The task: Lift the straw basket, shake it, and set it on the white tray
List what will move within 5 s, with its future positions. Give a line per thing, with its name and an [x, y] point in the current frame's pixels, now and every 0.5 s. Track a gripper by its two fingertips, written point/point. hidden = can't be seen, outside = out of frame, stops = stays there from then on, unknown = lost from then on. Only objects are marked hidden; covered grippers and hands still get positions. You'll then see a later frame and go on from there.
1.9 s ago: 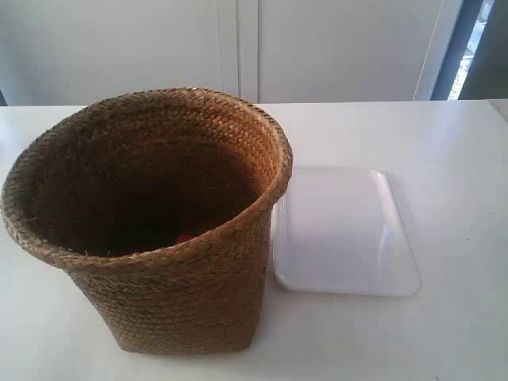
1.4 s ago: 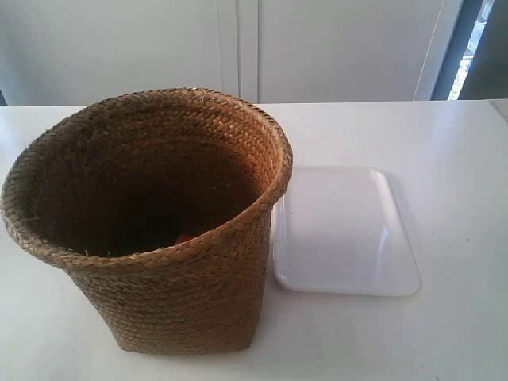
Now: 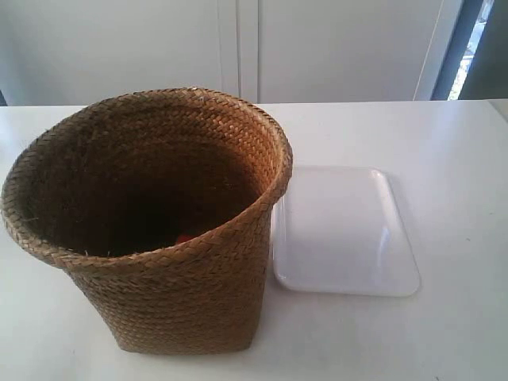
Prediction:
robot's left gripper: outside outside outside outside outside outside outside/[8, 86] outside/[23, 89] outside/[37, 97] [16, 146]/[63, 130] [16, 147]/[63, 131]
robot's right gripper: outside outside outside outside [503, 3]/[503, 3] [423, 40]/[437, 41] [360, 62]/[400, 70] [329, 85]/[376, 95] [295, 99]/[350, 108] [292, 111]/[350, 116] [268, 142]/[324, 144]

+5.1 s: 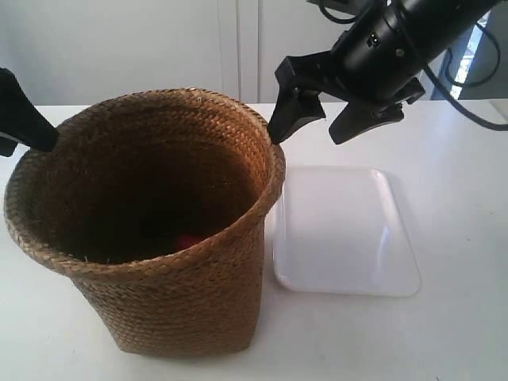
straw basket: [152, 216] [152, 216] [152, 216] [152, 216] [152, 216] [152, 216] [154, 216] [154, 216] [157, 216] [159, 218] [164, 209]
robot's left gripper: [16, 147]/[63, 131] [16, 147]/[63, 131] [27, 158]/[73, 142] [40, 172]/[84, 155] [44, 173]/[87, 157] [49, 170]/[91, 153] [63, 172]/[101, 160] [69, 186]/[108, 177] [87, 184]/[105, 180] [93, 176]/[110, 171] [99, 172]/[111, 168]
robot's right gripper: [268, 139]/[324, 141] [270, 121]/[328, 121] [254, 116]/[311, 122] [242, 145]/[298, 149] [242, 157]/[296, 159] [238, 164]/[291, 167] [241, 174]/[290, 177] [234, 172]/[287, 169] [250, 172]/[280, 171] [244, 175]/[274, 175] [263, 173]/[272, 173]

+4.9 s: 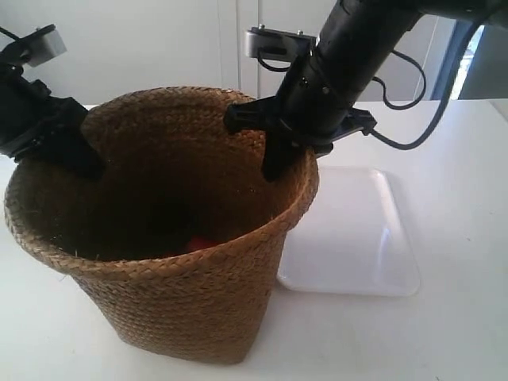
straw basket: [164, 218] [163, 179] [154, 178] [148, 174] [156, 179] [159, 177] [155, 151] [151, 129] [146, 158] [151, 116] [152, 109]
robot's left gripper: [99, 172]/[111, 168] [59, 96]/[72, 93] [44, 140]/[59, 137] [43, 113]/[57, 112] [58, 116]/[73, 115] [49, 63]/[64, 62] [50, 114]/[65, 114] [23, 32]/[38, 30] [28, 95]/[44, 94] [40, 135]/[55, 134] [53, 118]/[66, 117]
robot's right gripper: [264, 176]/[273, 176] [255, 120]/[265, 118] [263, 148]/[273, 146] [263, 145]/[273, 143] [270, 147]/[280, 145] [278, 78]/[290, 76] [271, 148]/[282, 146] [265, 55]/[277, 54] [262, 139]/[273, 137] [260, 163]/[271, 160] [263, 153]/[274, 151]

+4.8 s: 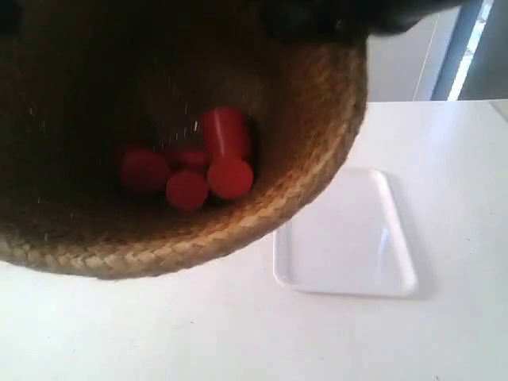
straw basket: [155, 87] [149, 133] [144, 178] [143, 176] [144, 164] [148, 161] [150, 164] [146, 175] [143, 189] [148, 168] [156, 142]
robot's left gripper: [2, 7]/[15, 3] [42, 103]/[56, 101] [41, 112]/[55, 111] outside [21, 85]/[36, 83] [27, 69]/[42, 66] [30, 91]/[44, 89] [35, 118]/[49, 116] [29, 110]/[43, 109] [34, 112]/[48, 111] [16, 86]/[31, 84]
robot's right gripper: [260, 29]/[273, 29] [264, 138]/[275, 136] [262, 152]/[272, 150] [280, 38]/[293, 36] [266, 133]/[277, 131] [274, 112]/[285, 110] [263, 148]/[274, 145] [269, 165]/[279, 162] [262, 156]/[273, 154] [265, 153]/[276, 151] [276, 142]/[288, 139]

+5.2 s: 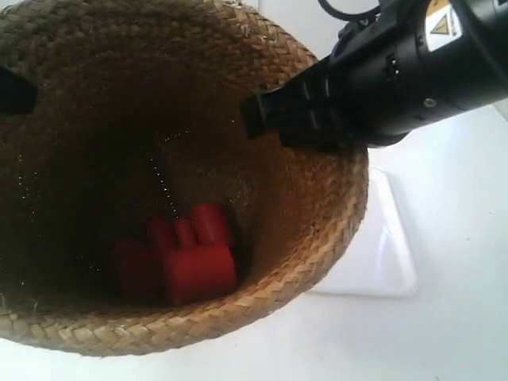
straw basket: [155, 170] [148, 200] [158, 182] [169, 164] [250, 132] [327, 135] [346, 138] [352, 138] [351, 141] [351, 145] [354, 147]
robot's left gripper: [16, 85]/[30, 83] [26, 118]/[41, 116] [2, 76]/[18, 73] [11, 67]/[25, 63] [130, 68]/[142, 59] [223, 102]/[235, 93] [253, 104]/[265, 97] [255, 111]/[267, 104] [255, 113]/[267, 105] [255, 117]/[267, 110] [258, 117]/[270, 109]
robot's right gripper: [283, 134]/[294, 131] [277, 161]/[288, 158] [295, 122]/[307, 120] [300, 121]/[313, 119] [370, 86]/[382, 84] [419, 83]/[429, 80] [430, 94]/[439, 90] [432, 93]/[441, 89] [426, 96]/[435, 92] [424, 99]/[433, 95] [426, 100]/[434, 96]

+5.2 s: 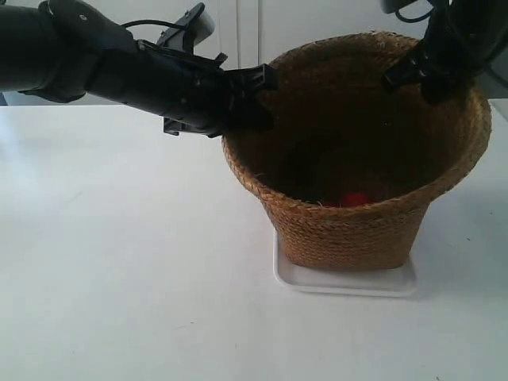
straw basket: [356, 148] [356, 148] [370, 148] [365, 150] [360, 152] stops
robot's left gripper: [263, 119]/[275, 111] [263, 120]/[275, 112] [256, 122]/[288, 99] [255, 129]/[294, 102] [259, 129]/[299, 101] [255, 134]/[307, 98] [241, 111]/[299, 71] [226, 24]/[240, 15] [98, 81]/[101, 81] [59, 249]/[62, 250] [59, 246]/[62, 247]
robot's right gripper: [432, 102]/[441, 98] [431, 102]/[440, 98] [439, 101]/[468, 87] [413, 98]/[446, 81] [394, 107]/[429, 91] [387, 110]/[433, 89] [398, 76]/[450, 52] [459, 34]/[477, 29] outside outside outside

